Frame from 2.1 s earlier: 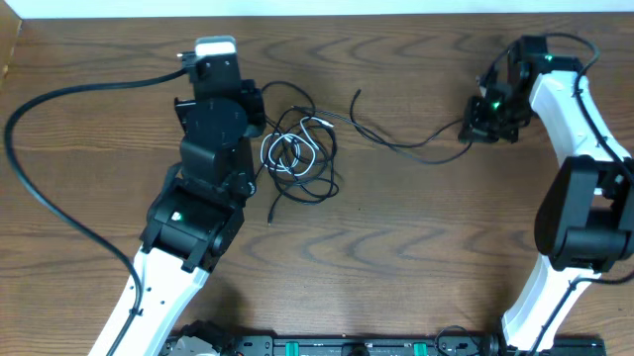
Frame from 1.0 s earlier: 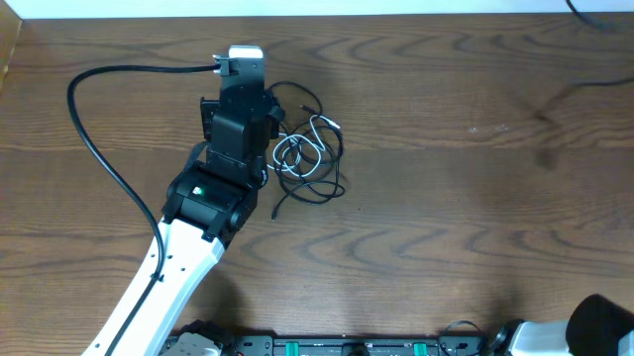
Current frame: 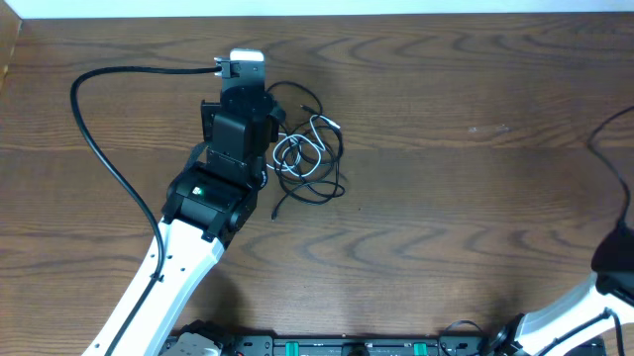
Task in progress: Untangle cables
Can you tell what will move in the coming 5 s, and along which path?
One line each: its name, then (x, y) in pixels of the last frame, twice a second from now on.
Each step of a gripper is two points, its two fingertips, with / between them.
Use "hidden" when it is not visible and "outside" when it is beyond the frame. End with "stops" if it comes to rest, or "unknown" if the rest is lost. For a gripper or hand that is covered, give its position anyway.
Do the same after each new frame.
robot's left gripper: (245, 74)/(247, 74) (245, 75)/(247, 75) (248, 77)/(251, 77) (248, 77)/(251, 77) (248, 82)/(250, 83) (248, 83)/(250, 83) (272, 101)/(284, 104) (260, 130)/(283, 131) (268, 142)/(286, 147) (272, 127)/(290, 134) (277, 138)/(286, 141)
robot's right gripper: outside outside outside outside outside (604, 107)/outside (571, 72)/(602, 91) (478, 64)/(511, 72) (479, 75)/(515, 84) (480, 79)/(515, 89) (480, 80)/(515, 90)

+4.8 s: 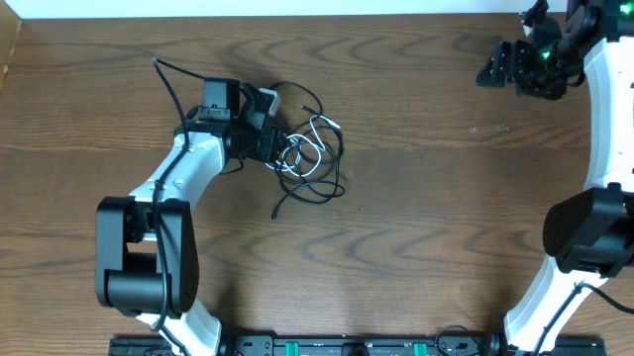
black USB cable: (307, 155) (308, 153) (305, 156) (304, 158) (296, 163) (279, 170) (286, 159) (303, 141) (297, 101) (291, 79) (289, 82)
white USB cable: (300, 149) (301, 141) (288, 137) (278, 125) (275, 133) (267, 144) (270, 130) (278, 105) (296, 88) (303, 81) (299, 81)
robot's left gripper: (272, 128)/(289, 135) (281, 134)/(282, 135) (268, 96)/(270, 96) (256, 71)/(258, 71) (240, 46)/(241, 46) (253, 56)/(254, 57) (253, 56)/(255, 56) (263, 61)/(265, 61) (268, 72)/(270, 71) (272, 85)/(273, 85) (298, 90)/(306, 89)
robot's right gripper: (480, 80)/(515, 89) (479, 80)/(515, 90) (472, 82)/(508, 90) (423, 86)/(457, 88) (353, 82)/(384, 76) (292, 89)/(317, 72) (262, 90)/(284, 73) (257, 53)/(291, 47) outside (322, 39)/(361, 44) (387, 47)/(425, 60)

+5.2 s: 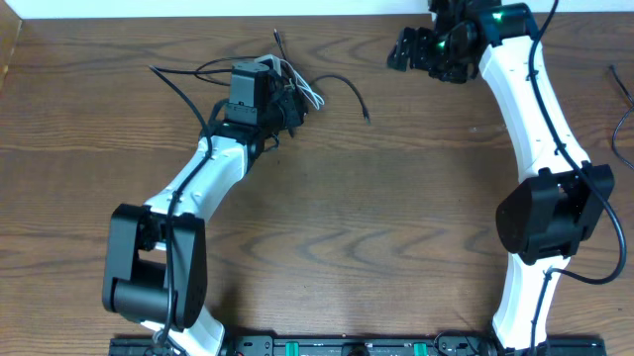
black USB cable: (287, 83) (289, 87) (287, 98) (285, 111) (277, 120) (266, 117) (260, 119) (255, 123) (254, 123) (247, 119) (218, 153)
white USB cable: (296, 81) (297, 94) (294, 116) (290, 139) (276, 139) (273, 138) (269, 137) (274, 129) (302, 99) (313, 82) (221, 164)
robot's left gripper: (294, 93)/(307, 90) (286, 97)/(299, 94) (290, 102)/(291, 102) (287, 79)/(289, 79) (263, 77)/(265, 77) (264, 77)/(265, 76) (251, 74)/(252, 73) (253, 76)/(254, 75) (211, 109)/(213, 108) (190, 113)/(192, 111) (188, 112)/(190, 111)
robot's right gripper: (390, 61)/(429, 71) (372, 72)/(413, 77) (364, 74)/(402, 78) (321, 97)/(352, 90) (308, 120)/(329, 104) (272, 146)/(290, 126) (278, 135)/(291, 125) (284, 126)/(284, 126) (351, 59)/(351, 59) (477, 9)/(477, 9) (481, 34)/(483, 34)

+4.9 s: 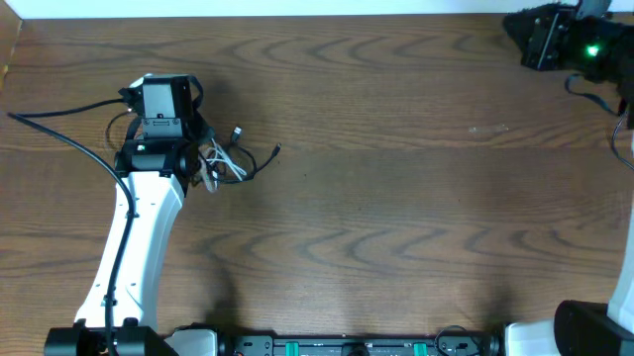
black USB cable: (213, 153) (251, 131) (266, 126) (264, 137) (257, 141) (255, 140) (260, 138) (269, 136) (278, 138) (284, 143) (301, 127)
white USB cable: (218, 165) (262, 141) (278, 137) (269, 149) (259, 156) (259, 155) (267, 150) (275, 148) (304, 135) (375, 123) (440, 55)
robot's left gripper: (182, 115)/(183, 114) (235, 72)/(236, 71) (242, 66)/(243, 65) (242, 82)/(243, 80) (241, 82)/(243, 80) (241, 82)/(243, 80) (241, 82)/(243, 80) (241, 84)/(243, 83) (220, 109)/(221, 108) (178, 123)/(180, 122) (178, 130)/(179, 129)
robot's right gripper: (500, 26)/(500, 26) (384, 71)/(410, 68) (317, 105)/(341, 101) (271, 136)/(300, 133) (254, 160)/(282, 155) (261, 161)/(276, 157) (290, 152)/(296, 150) (303, 152)/(303, 152) (344, 139)/(344, 139) (421, 119)/(421, 119) (511, 38)/(511, 38)

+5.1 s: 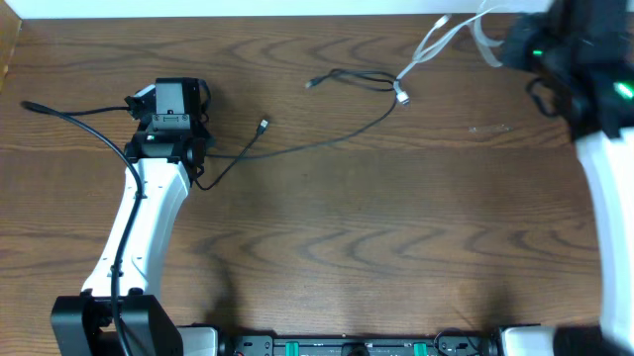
black USB cable: (304, 124) (316, 139) (308, 168) (308, 168) (308, 168) (308, 168) (311, 162) (313, 155) (323, 152) stops
white USB cable: (453, 42) (455, 96) (420, 178) (417, 177) (417, 177) (417, 177) (422, 166) (428, 154) (442, 150) stops
robot's right gripper: (533, 24)/(533, 24) outside (526, 57)/(543, 62) (436, 132)/(469, 132) (415, 153)/(443, 145) (409, 156)/(435, 145) (401, 147)/(417, 140) (457, 140)/(457, 140) (513, 62)/(513, 62) (442, 102)/(470, 100) (413, 150)/(437, 144)

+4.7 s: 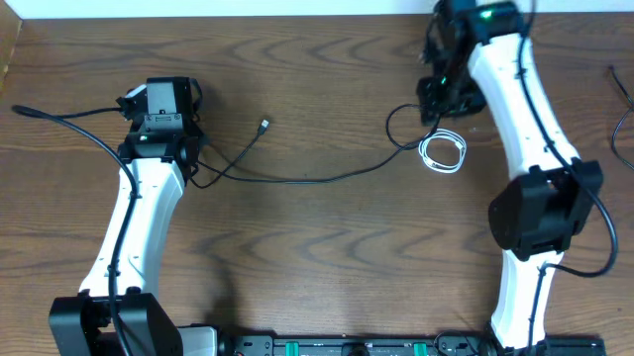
black USB cable: (323, 152) (323, 152) (323, 152) (335, 139) (347, 127) (339, 146) (332, 164) (335, 164) (345, 164) (352, 164) (352, 164)
white USB cable: (442, 150) (442, 150) (441, 151) (459, 133) (477, 114) hidden hidden hidden hidden hidden (631, 203)
robot's left gripper: (171, 130)/(173, 128) (171, 130)/(173, 128) (171, 130)/(173, 128) (171, 130)/(173, 128) (171, 130)/(173, 128) (172, 131)/(174, 129) (166, 135)/(168, 134) (191, 121)/(193, 120) (224, 102)/(226, 101) (235, 106)/(237, 105) (234, 102)/(236, 102)
robot's right gripper: (425, 123)/(450, 119) (410, 158)/(433, 151) (412, 166)/(430, 160) (428, 164)/(428, 164) (491, 108)/(491, 108) outside outside outside outside outside outside

